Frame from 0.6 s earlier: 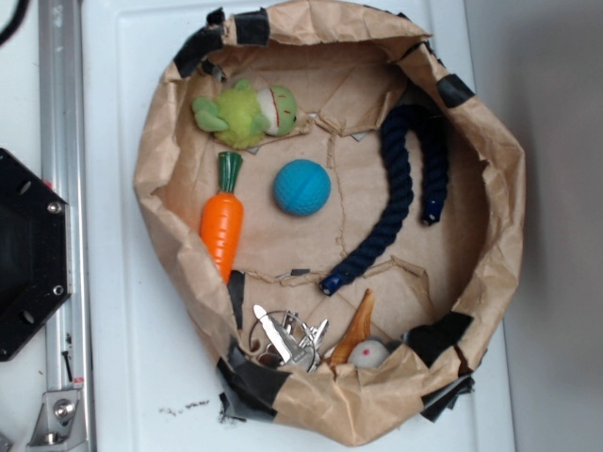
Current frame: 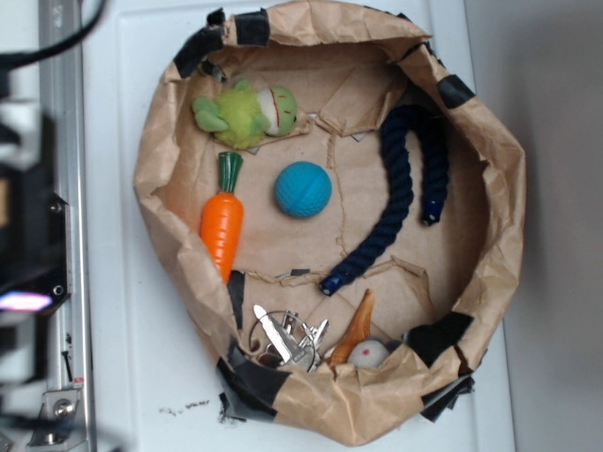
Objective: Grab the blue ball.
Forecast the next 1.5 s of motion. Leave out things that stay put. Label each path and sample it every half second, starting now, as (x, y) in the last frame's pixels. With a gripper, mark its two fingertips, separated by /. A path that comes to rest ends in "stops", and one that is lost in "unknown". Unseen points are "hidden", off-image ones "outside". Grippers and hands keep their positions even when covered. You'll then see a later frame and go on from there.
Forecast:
black robot gripper: outside (266, 128)/(260, 232) (301, 147)/(294, 235) (304, 151)/(298, 228)

